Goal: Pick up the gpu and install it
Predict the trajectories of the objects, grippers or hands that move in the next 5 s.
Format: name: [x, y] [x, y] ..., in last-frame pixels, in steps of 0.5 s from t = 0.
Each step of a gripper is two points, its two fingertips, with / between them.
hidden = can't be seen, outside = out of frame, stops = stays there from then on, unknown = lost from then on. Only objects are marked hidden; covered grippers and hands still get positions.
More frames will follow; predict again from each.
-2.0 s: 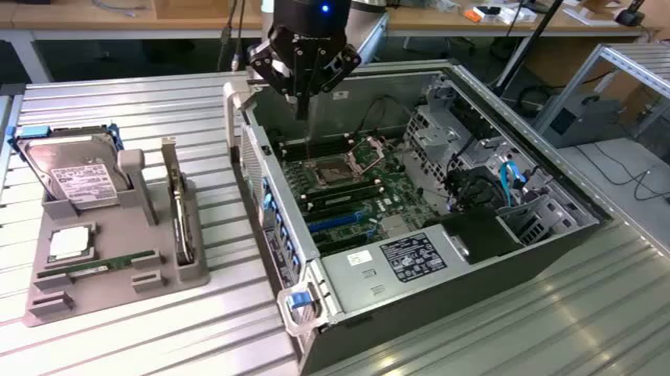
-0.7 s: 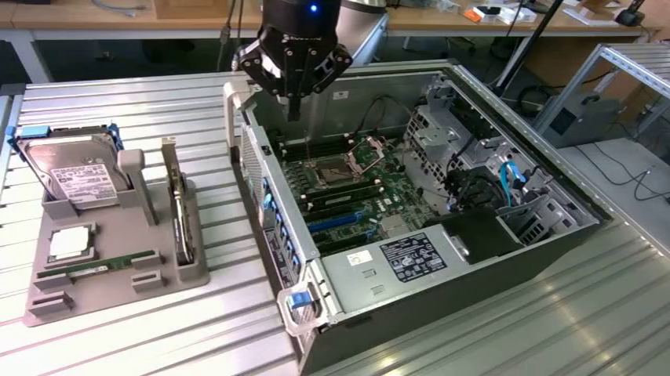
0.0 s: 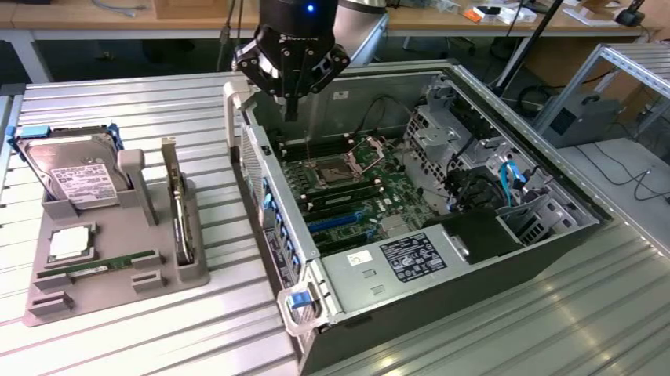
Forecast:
gripper: [289, 116]/[288, 116] [287, 116]/[286, 116] [285, 116]/[285, 116] [283, 117]/[283, 117] [282, 117]/[282, 117] [280, 117]/[280, 117] [278, 117]/[278, 117] [275, 117]/[275, 117] [274, 118]/[273, 118] stops

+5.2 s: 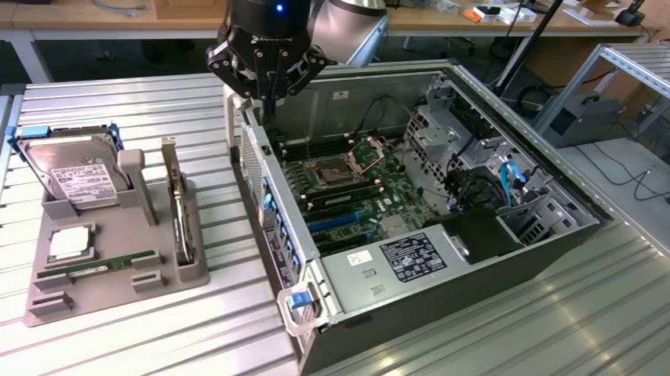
gripper: [268, 118]/[268, 118] [265, 119]/[265, 119] [263, 119]/[262, 119] [261, 119]/[260, 119] [258, 119]/[258, 119] [257, 120]/[256, 120] [254, 120]/[253, 120] [249, 120]/[248, 121] [245, 121]/[245, 121] [241, 121]/[240, 121] [238, 122]/[238, 122]

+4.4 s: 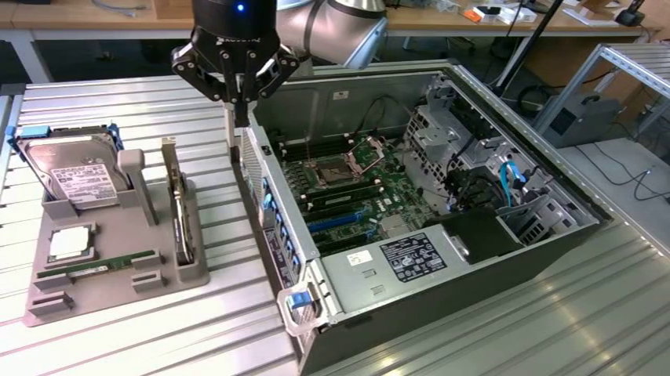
gripper: [241, 121]/[241, 121] [239, 122]/[238, 122] [235, 122]/[235, 122] [232, 122]/[231, 123] [228, 123]/[228, 123] [226, 123]/[225, 123] [224, 123]/[223, 123] [221, 124]/[220, 124] [218, 124]/[217, 124] [214, 125]/[213, 125] [210, 125]/[210, 125]

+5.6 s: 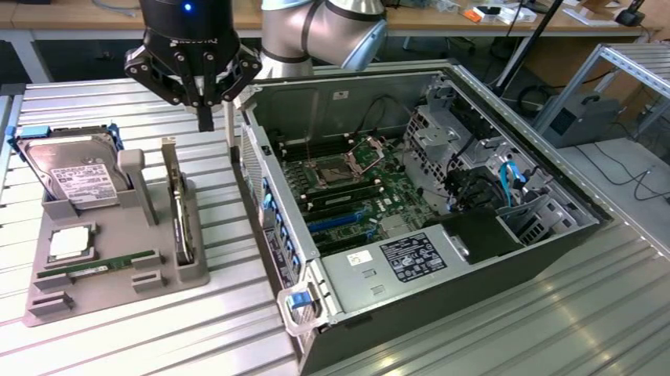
gripper: [207, 125]/[206, 125] [204, 126]/[203, 126] [200, 126]/[199, 126] [196, 127]/[196, 127] [191, 127]/[190, 127] [189, 127]/[189, 127] [189, 127]/[189, 127] [190, 127]/[188, 127] [206, 125]/[171, 128] stops

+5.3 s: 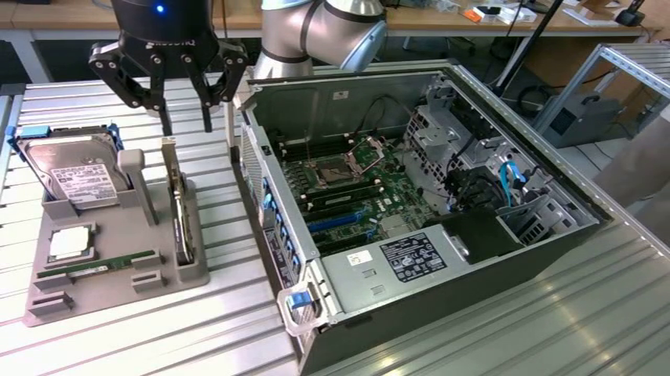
gripper: [206, 126]/[170, 129] [205, 127]/[170, 129] [205, 127]/[169, 130] [204, 128]/[169, 131] [204, 128]/[168, 131] [203, 129]/[167, 132] [201, 129]/[166, 132] [200, 130]/[164, 133] [199, 130]/[163, 133] [191, 131]/[155, 134] [186, 132]/[149, 135]

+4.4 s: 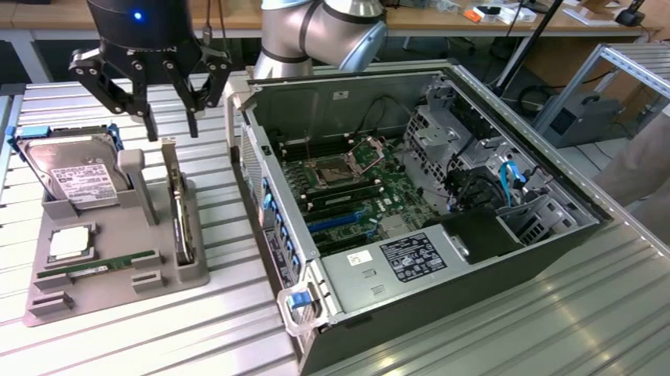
gripper: [193, 131]/[157, 134] [186, 132]/[150, 135] [182, 133]/[146, 136] [179, 134]/[142, 137] [176, 136]/[139, 139] [176, 139]/[139, 142] [177, 141]/[140, 144] stops

